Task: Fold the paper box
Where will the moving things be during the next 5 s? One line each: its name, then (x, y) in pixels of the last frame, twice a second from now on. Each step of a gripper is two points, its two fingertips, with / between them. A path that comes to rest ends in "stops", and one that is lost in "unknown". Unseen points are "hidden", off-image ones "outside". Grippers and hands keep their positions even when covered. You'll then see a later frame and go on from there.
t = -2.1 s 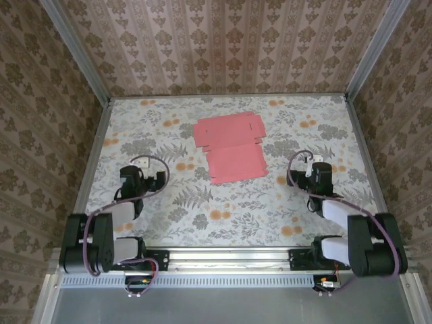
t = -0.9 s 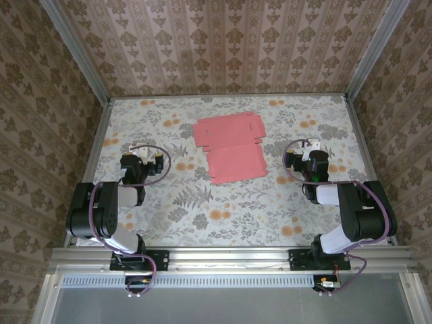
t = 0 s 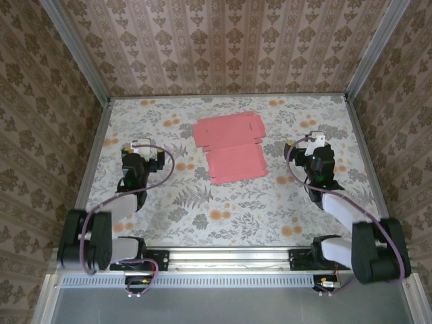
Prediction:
pink and white paper box: (231, 145) (231, 145) (231, 145) (231, 146) (233, 153) (233, 171) stops
robot's left gripper: (133, 148)/(157, 149) (138, 158)/(162, 154) (146, 176)/(168, 170) (150, 181)/(170, 172) (154, 184)/(172, 173) (166, 183)/(183, 173) (182, 166)/(199, 157) (188, 162)/(204, 155) (190, 165)/(205, 159) (192, 164)/(205, 160) (196, 163)/(208, 158)
robot's right gripper: (290, 143)/(315, 143) (276, 139)/(300, 141) (241, 151)/(263, 151) (237, 162)/(259, 162) (239, 178)/(262, 175) (242, 198)/(266, 193) (248, 171)/(270, 174) (242, 151)/(262, 154) (243, 153)/(263, 156) stops

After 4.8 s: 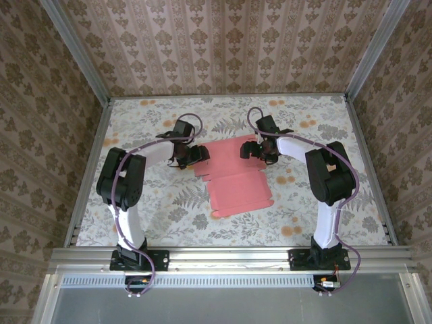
pink and white paper box: (233, 174) (234, 174) (224, 173) (198, 171) (171, 169) (180, 172) (189, 175) (190, 176) (190, 176) (195, 176) (230, 173)
robot's left gripper: (193, 164)/(207, 159) (202, 162)/(212, 158) (204, 157)/(207, 155) (190, 147)/(192, 146) (151, 140)/(155, 140) (194, 139)/(199, 141) (213, 152)/(228, 154) (167, 168)/(184, 162) (146, 176)/(165, 164) (149, 172)/(166, 161) (163, 171)/(181, 164)
robot's right gripper: (244, 156)/(263, 158) (244, 156)/(262, 158) (245, 156)/(262, 158) (245, 157)/(265, 161) (250, 155)/(269, 159) (265, 160)/(285, 165) (269, 167)/(288, 173) (227, 180)/(247, 180) (181, 184)/(202, 180) (184, 199)/(204, 195) (226, 192)/(247, 192)

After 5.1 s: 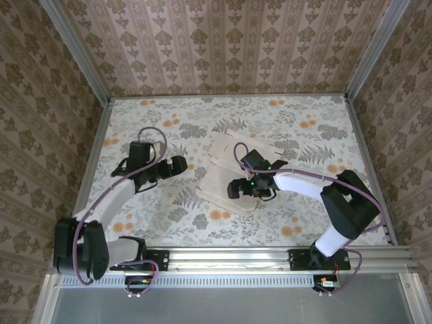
pink and white paper box: (238, 173) (238, 173) (239, 174) (242, 181) (243, 185) (243, 185) (243, 185) (242, 185) (241, 186) stops
robot's left gripper: (166, 171)/(185, 164) (194, 141)/(207, 139) (203, 143)/(214, 142) (205, 147)/(216, 146) (209, 151)/(219, 150) (215, 154)/(223, 153) (217, 153)/(223, 153) (219, 154)/(222, 154) (221, 155)/(221, 155) (214, 160)/(214, 160) (210, 163)/(210, 163)
robot's right gripper: (232, 195)/(253, 193) (234, 188)/(255, 188) (230, 191)/(251, 193) (236, 202)/(256, 200) (237, 211)/(257, 206) (237, 211)/(257, 206) (237, 211)/(257, 206) (237, 211)/(257, 206) (237, 211)/(258, 207) (236, 216)/(251, 211) (250, 221)/(253, 220)

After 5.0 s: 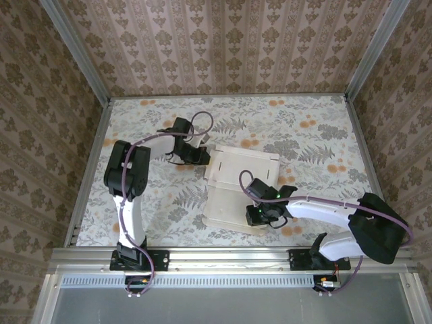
pink and white paper box: (240, 188) (237, 191) (236, 193) (234, 192) (233, 192) (233, 193) (233, 197) (233, 203) (232, 201) stops
robot's left gripper: (210, 163)/(210, 163) (204, 168)/(204, 168) (202, 172)/(202, 172) (201, 173)/(201, 173) (201, 177)/(201, 177) (202, 185)/(202, 185) (199, 189)/(199, 189) (196, 195)/(196, 195) (194, 193)/(195, 193) (197, 193)/(198, 193) (200, 192)/(200, 192)
robot's right gripper: (250, 221)/(253, 220) (252, 218)/(253, 218) (251, 218)/(252, 218) (250, 214)/(250, 214) (250, 212)/(250, 212) (250, 212)/(250, 212) (249, 213)/(250, 213) (246, 215)/(247, 215) (244, 215)/(245, 215) stops

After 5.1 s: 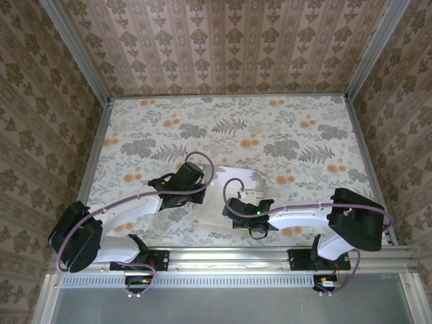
pink and white paper box: (230, 200) (230, 202) (231, 209) (231, 212) (231, 213) (233, 211) (222, 214) (222, 214) (225, 215) (227, 215) (229, 215)
robot's left gripper: (201, 191)/(201, 191) (203, 188)/(203, 189) (207, 190)/(208, 190) (211, 190)/(211, 190) (212, 190)/(212, 190) (212, 189)/(213, 190) (212, 191)/(212, 191) (205, 180)/(208, 182) (206, 170)/(211, 173) (212, 161)/(217, 165) (216, 162)/(219, 166)
robot's right gripper: (241, 216)/(242, 216) (235, 208)/(239, 207) (240, 171)/(251, 170) (230, 174)/(241, 170) (229, 177)/(235, 174) (234, 174)/(236, 173) (238, 177)/(240, 176) stops

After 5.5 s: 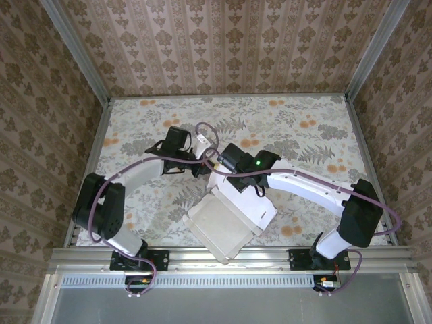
pink and white paper box: (231, 215) (232, 214) (234, 214) (236, 214) (239, 215) (242, 217) (246, 218) stops
robot's left gripper: (216, 167)/(216, 167) (214, 172)/(214, 172) (212, 178)/(212, 179) (215, 181)/(215, 181) (215, 183)/(215, 184) (220, 182)/(221, 182) (229, 179)/(229, 179) (232, 180)/(232, 181) (233, 181)/(233, 181) (236, 184)/(236, 184) (237, 184)/(237, 185)
robot's right gripper: (241, 175)/(241, 174) (240, 173)/(241, 173) (238, 178)/(239, 177) (232, 184)/(238, 178) (234, 169)/(245, 165) (244, 166)/(252, 166) (248, 170)/(255, 171) (246, 169)/(253, 171) (241, 169)/(249, 170) stops

